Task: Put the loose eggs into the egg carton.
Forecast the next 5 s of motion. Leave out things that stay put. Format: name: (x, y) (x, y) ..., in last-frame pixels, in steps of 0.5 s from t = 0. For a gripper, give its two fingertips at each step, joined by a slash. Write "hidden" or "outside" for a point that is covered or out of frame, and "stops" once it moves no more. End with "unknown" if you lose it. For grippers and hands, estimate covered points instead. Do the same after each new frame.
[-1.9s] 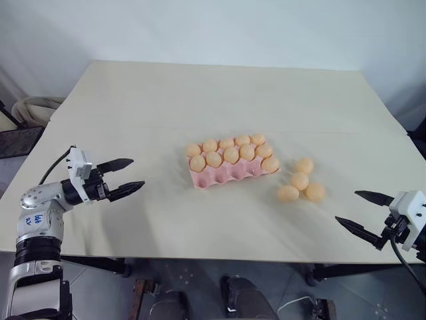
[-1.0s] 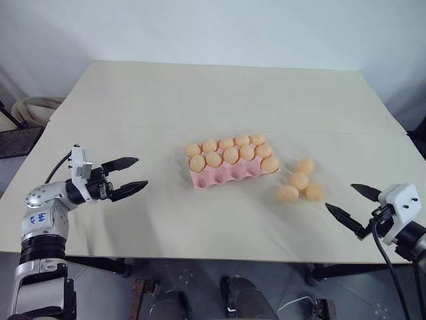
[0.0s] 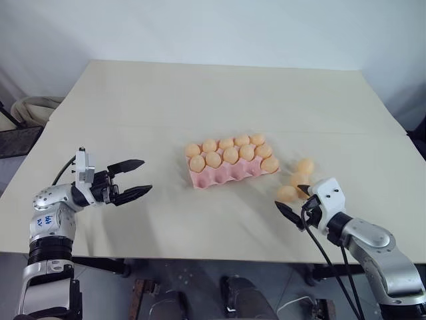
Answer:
light brown egg: (288, 193) (288, 193) (280, 193) (266, 159) (257, 164) stops
light brown egg: (315, 192) hidden hidden hidden hidden (319, 194) (319, 194) (319, 194) (319, 194) (323, 193) (311, 174)
right gripper: (297, 185)/(274, 201) (289, 185)/(267, 200) (285, 185)/(268, 196) (272, 153)/(256, 165) (260, 152)/(243, 169) (291, 158)/(271, 180) (339, 178)/(316, 200) (354, 188)/(328, 206) (332, 186)/(309, 198) (331, 188)/(311, 195) (317, 169)/(297, 177)

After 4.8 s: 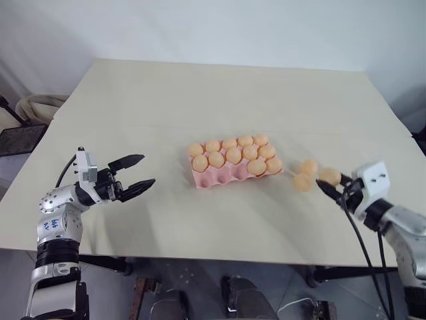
light brown egg: (329, 177) (282, 171) (235, 165) (239, 170) (240, 170) (240, 170) stops
light brown egg: (304, 183) hidden hidden (305, 183) (304, 183) (304, 183) (304, 183) (304, 183) (303, 182) (300, 182) (289, 173)
left gripper: (144, 156)/(156, 179) (144, 157)/(156, 181) (144, 158)/(156, 182) (145, 157)/(158, 180) (148, 155)/(160, 178) (150, 154)/(160, 178) (151, 160)/(160, 185) (151, 169)/(158, 197) (154, 174)/(160, 203) (158, 175)/(162, 204) (159, 176)/(163, 205)
right gripper: (336, 173)/(315, 179) (287, 164)/(270, 174) (238, 155)/(224, 169) (266, 155)/(248, 177) (328, 187)/(306, 208) (354, 202)/(329, 220) (343, 194)/(317, 208) (327, 185)/(302, 197) (315, 179)/(291, 188) (310, 178)/(288, 183) (295, 168)/(274, 173)

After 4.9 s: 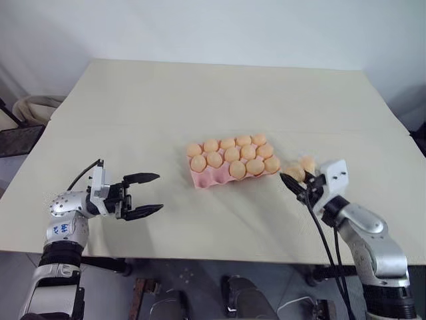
light brown egg: (294, 173) (267, 174) (240, 174) (219, 175) stops
light brown egg: (306, 165) (306, 166) (305, 166) (305, 166) hidden (305, 166) (305, 166) (305, 166) (305, 163) (290, 155) (224, 155)
left gripper: (160, 176)/(164, 205) (155, 176)/(159, 206) (151, 175)/(155, 206) (145, 175)/(149, 207) (133, 175)/(138, 207) (128, 177)/(134, 207) (131, 173)/(137, 203) (130, 173)/(137, 203) (131, 172)/(138, 203) (134, 172)/(140, 202) (136, 172)/(143, 203)
right gripper: (302, 169)/(280, 173) (270, 165)/(250, 175) (239, 160)/(221, 177) (223, 153)/(205, 175) (276, 142)/(253, 161) (344, 155)/(315, 165) (346, 154)/(316, 161) (321, 156)/(295, 161) (311, 156)/(288, 159) (297, 148)/(275, 153) (230, 147)/(210, 159)

